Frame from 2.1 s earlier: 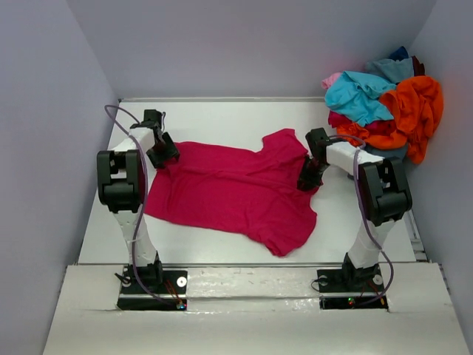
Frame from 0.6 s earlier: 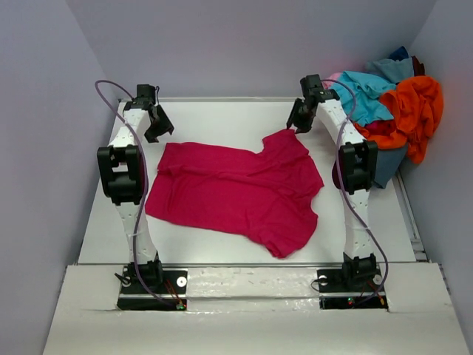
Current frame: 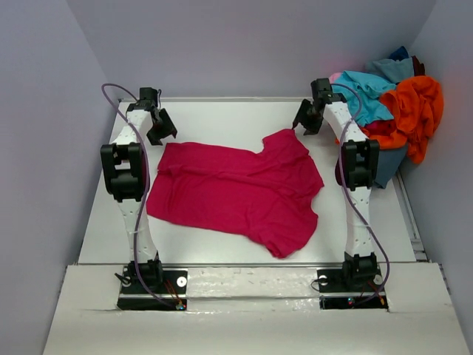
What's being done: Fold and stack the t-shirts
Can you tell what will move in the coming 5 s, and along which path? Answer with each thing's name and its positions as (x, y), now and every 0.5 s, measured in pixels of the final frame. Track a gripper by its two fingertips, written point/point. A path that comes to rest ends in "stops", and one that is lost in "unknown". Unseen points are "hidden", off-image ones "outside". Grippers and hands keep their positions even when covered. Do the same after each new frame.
left gripper: (162, 145)/(176, 137) (161, 146)/(175, 138) (161, 148)/(174, 141) (161, 149)/(175, 142) (163, 150)/(175, 143) (164, 151)/(175, 145) (165, 152)/(172, 148) (162, 146)/(173, 141) stops
right gripper: (293, 128)/(305, 135) (289, 127)/(300, 134) (288, 127)/(297, 133) (287, 128)/(296, 133) stops

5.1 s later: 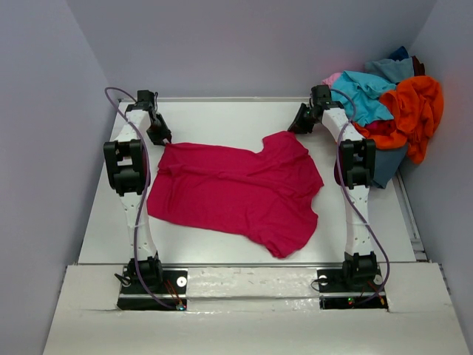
crimson t-shirt: (239, 192) (239, 192) (239, 192) (239, 192) (239, 192) (239, 192) (239, 191) (240, 189) (240, 188) (239, 185) (239, 182)
left gripper: (164, 146)/(171, 142) (164, 144)/(171, 141) (163, 144)/(171, 140) (163, 144)/(171, 140) (166, 146)/(174, 142) (168, 148)/(175, 144) (170, 145)/(173, 143) (171, 141)/(174, 139) (173, 137)/(175, 135) (173, 128)/(175, 126) (172, 119)/(174, 118)
right gripper: (287, 130)/(293, 133) (287, 130)/(293, 133) (287, 130)/(293, 133) (287, 130)/(293, 133) (287, 130)/(293, 133) (287, 130)/(293, 133) (289, 131)/(292, 133) (293, 124)/(295, 125) (296, 114)/(299, 115) (298, 111)/(301, 112) (301, 107)/(303, 109)

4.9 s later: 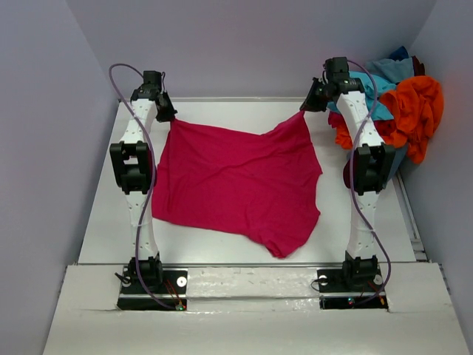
left gripper: (172, 121)/(174, 119) (172, 117)/(174, 115) (169, 122)/(176, 118) (164, 131)/(177, 126) (162, 148)/(175, 141) (166, 170)/(178, 163) (168, 185)/(180, 177) (166, 183)/(177, 175) (162, 183)/(174, 174) (158, 185)/(168, 177) (152, 189)/(163, 179)
right gripper: (300, 109)/(302, 110) (303, 104)/(306, 105) (305, 103)/(307, 104) (304, 103)/(307, 104) (301, 106)/(307, 110) (293, 114)/(307, 121) (282, 154)/(292, 159) (281, 180)/(291, 184) (281, 197)/(291, 201) stops

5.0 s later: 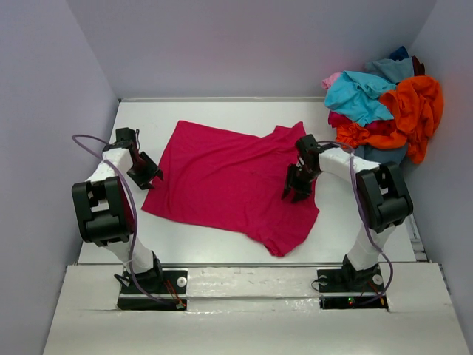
left gripper: (152, 189)/(163, 179) (151, 195)/(161, 186) (137, 203)/(146, 193) (141, 212)/(149, 203) (139, 204)/(148, 196) (140, 205)/(149, 197) (140, 205)/(149, 198) (141, 206)/(150, 199) (143, 206)/(153, 200) (145, 207)/(154, 203) (149, 208)/(154, 205)

